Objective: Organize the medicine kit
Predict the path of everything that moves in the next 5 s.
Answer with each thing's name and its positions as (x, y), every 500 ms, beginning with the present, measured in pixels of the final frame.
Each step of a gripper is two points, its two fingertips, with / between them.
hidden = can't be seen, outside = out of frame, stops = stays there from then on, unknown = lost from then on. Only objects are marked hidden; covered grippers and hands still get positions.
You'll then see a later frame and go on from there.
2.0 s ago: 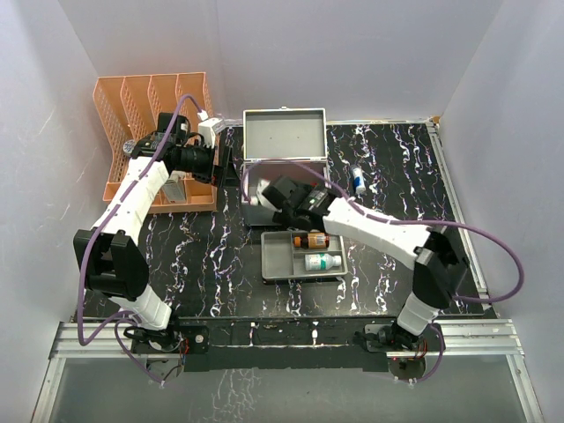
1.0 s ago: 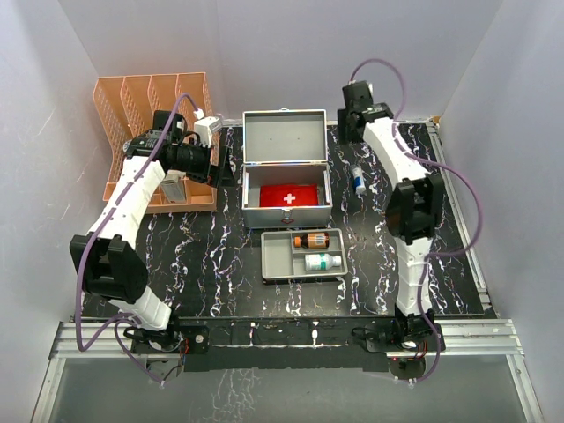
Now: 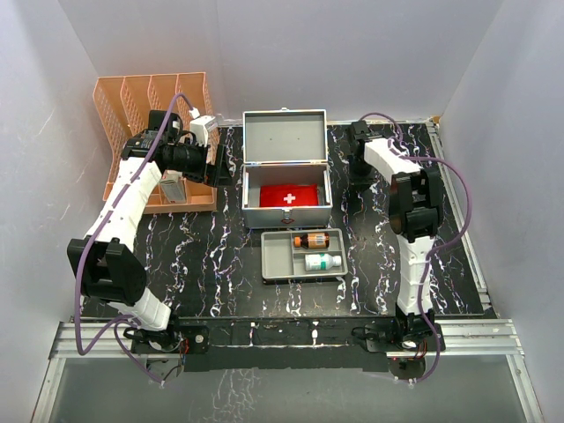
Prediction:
robot's right gripper: (360, 191)/(362, 191) (353, 166)/(356, 166) (322, 221)/(324, 221) (293, 259)/(295, 259) (286, 267)/(288, 266) (283, 269)/(285, 268) (280, 270)/(286, 268) (273, 262)/(284, 259) (304, 231)/(317, 229) (312, 230)/(318, 222) (315, 246)/(317, 239)

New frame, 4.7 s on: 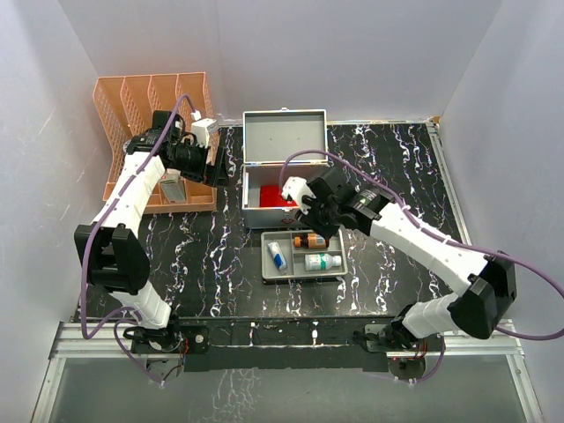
grey divided tray: (303, 255) (303, 255) (303, 255) (303, 255) (303, 256) (302, 258) (303, 261) (310, 270) (317, 269) (311, 250) (304, 230)
amber bottle with orange cap: (312, 241) hidden hidden hidden hidden hidden hidden hidden (330, 256) (325, 237) (320, 216)
white bottle with green label: (323, 262) (323, 262) (323, 263) (324, 265) (324, 268) (323, 271) (323, 275) (330, 285) (337, 282) (332, 263) (326, 244)
small white and blue roll: (277, 256) (277, 256) (277, 256) (277, 256) (276, 256) (276, 257) (277, 259) (285, 265) (290, 262) (285, 242) (278, 220)
robot's left gripper: (208, 178)/(231, 185) (210, 181)/(232, 188) (211, 186)/(232, 193) stops
robot's right gripper: (315, 232)/(319, 224) (316, 250)/(317, 243) (315, 253)/(316, 247) (312, 257)/(313, 249) (311, 260)/(311, 251) (311, 264)/(311, 257) (309, 265)/(310, 263) (319, 273)/(319, 272) (325, 272)/(325, 271) (319, 247)/(319, 246) (314, 229)/(314, 227)

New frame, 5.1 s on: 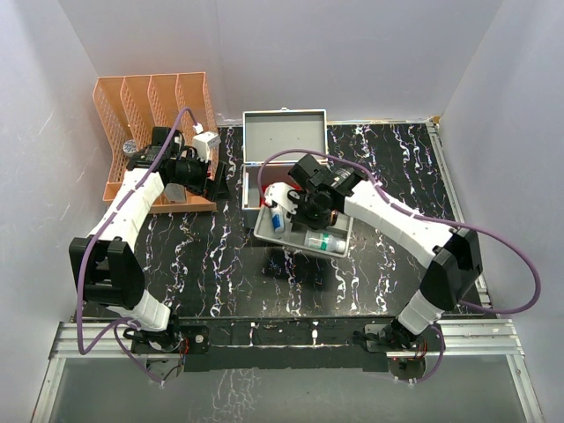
grey divided tray: (303, 228) (296, 206) (291, 188) (287, 178) (285, 172) (287, 174) (289, 177) (287, 184) (285, 187) (283, 186) (280, 184)
amber bottle with orange cap: (319, 214) (315, 195) (311, 179) (307, 169) (305, 164) (304, 165) (304, 167) hidden hidden hidden (294, 174)
white bottle with green label: (325, 242) (316, 221) (309, 203) (306, 193) (305, 187) (307, 187) (310, 188) (309, 195) (307, 198) (305, 196) (302, 194)
small white and blue roll: (277, 219) (272, 198) (268, 181) (264, 173) (262, 168) (264, 170) (266, 173) (264, 185) (261, 192) (258, 192) (256, 190)
robot's right gripper: (313, 227)/(313, 226) (310, 204)/(310, 202) (297, 187)/(298, 185) (297, 177)/(298, 175) (294, 172)/(295, 171) (297, 170)/(298, 168) (298, 175)/(298, 174) (295, 185)/(295, 183) (292, 193)/(291, 191) (289, 193)/(289, 191) (288, 187)/(287, 186)

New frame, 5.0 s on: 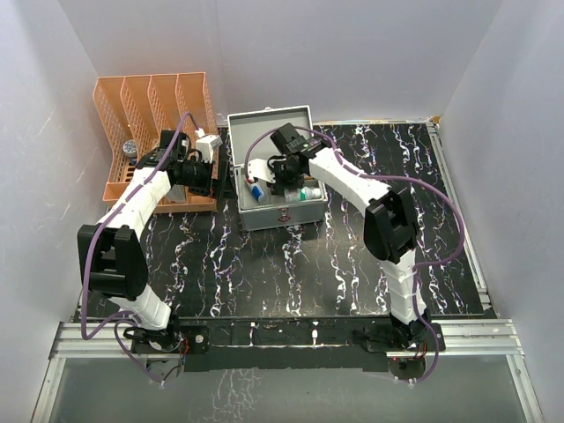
grey divided tray: (280, 184) (279, 180) (278, 176) (276, 170) (276, 169) (276, 172) (274, 166) (271, 154) (291, 146) (312, 142) (345, 159)
amber bottle with orange cap: (294, 174) (295, 169) (295, 165) (295, 161) (294, 161) (292, 164) hidden hidden hidden hidden hidden
white bottle with green label: (302, 194) (301, 190) (301, 185) (298, 182) (296, 182) (295, 186) (293, 181) (290, 169) (309, 163) (330, 159) (358, 176)
small white and blue roll: (256, 190) (255, 185) (254, 179) (251, 174) (253, 173) (258, 176) (259, 171) (256, 160) (275, 151) (297, 143) (328, 152)
robot's right gripper: (288, 187)/(287, 186) (287, 184)/(287, 182) (286, 177)/(285, 175) (284, 171)/(283, 170) (281, 173)/(281, 172) (283, 181)/(283, 179) (281, 173)/(280, 171) (277, 157)/(277, 155) (290, 145)/(290, 144) (318, 144)/(318, 142) (353, 164)/(353, 162)

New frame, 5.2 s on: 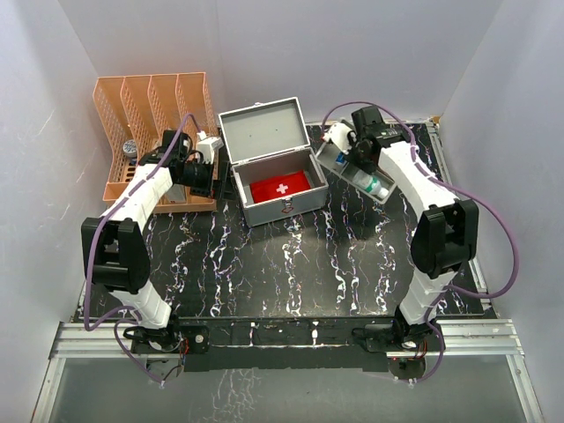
grey metal case with hinged lid: (272, 162) (272, 162) (272, 162) (272, 162) (272, 162) (272, 162) (272, 162) (274, 163) (275, 176) (273, 188) (272, 192)
red first aid pouch: (280, 189) (280, 189) (280, 189) (280, 189) (280, 189) (280, 189) (280, 189) (280, 189) (279, 203) (277, 216) (277, 221)
grey divided tray: (360, 167) (374, 181) (375, 197) (373, 203) (371, 209) stops
amber bottle with orange cap: hidden (397, 188) (392, 210) (389, 216) (385, 222) stops
white bottle with green label: (370, 184) (378, 201) (370, 218) (366, 222) (362, 226) stops
small white and blue roll: (343, 156) (359, 166) (362, 180) (363, 186) (365, 193) stops
robot's left gripper: (217, 196)/(238, 199) (217, 185)/(238, 188) (217, 186)/(238, 188) (217, 187)/(238, 189) (217, 188)/(238, 190) (218, 178)/(240, 176) (228, 181)/(252, 178) (237, 187)/(244, 185) (238, 190)/(242, 190) (233, 207)/(237, 206) (233, 211)/(237, 210)
robot's right gripper: (368, 168)/(369, 166) (382, 183)/(383, 182) (378, 203)/(379, 203) (373, 217)/(375, 217) (368, 217)/(376, 216) (364, 163)/(399, 161) (363, 161)/(394, 167) (380, 159)/(403, 164) (379, 177)/(403, 183) (376, 207)/(400, 209) (374, 213)/(387, 211)

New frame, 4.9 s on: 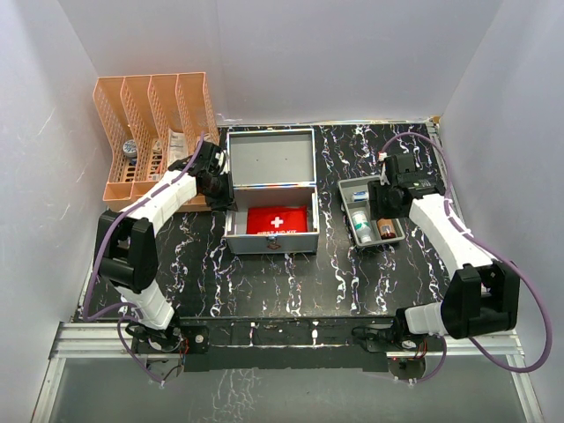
grey divided tray: (371, 211) (371, 211) (371, 211) (372, 219) (374, 225) (375, 225) (377, 186) (370, 172) (342, 160) (293, 168) (272, 176)
amber bottle with orange cap: (385, 224) (385, 224) (385, 224) (387, 232) (388, 239) (389, 239) (390, 205) (384, 193) (359, 181) (317, 177) (299, 178)
white bottle with green label: (361, 226) (361, 226) (361, 226) (361, 235) (362, 241) (363, 241) (364, 205) (357, 192) (331, 183) (295, 191) (284, 198)
small white and blue roll: (365, 195) (365, 195) (365, 195) (368, 202) (370, 208) (371, 208) (372, 168) (365, 155) (334, 142) (277, 154) (253, 169)
robot's left gripper: (233, 211)/(236, 210) (233, 211)/(237, 210) (233, 211)/(237, 210) (234, 211)/(238, 210) (234, 210)/(238, 210) (234, 209)/(240, 208) (233, 214)/(256, 210) (234, 210)/(260, 206) (227, 198)/(254, 195) (185, 188)/(214, 181) (173, 194)/(202, 185)
robot's right gripper: (375, 216)/(392, 215) (369, 211)/(378, 209) (368, 215)/(376, 213) (369, 225)/(378, 224) (370, 235)/(378, 235) (374, 238)/(376, 238) (377, 195)/(379, 195) (371, 189)/(372, 189) (343, 175)/(344, 175) (293, 175)/(294, 174) (280, 183)/(280, 182)

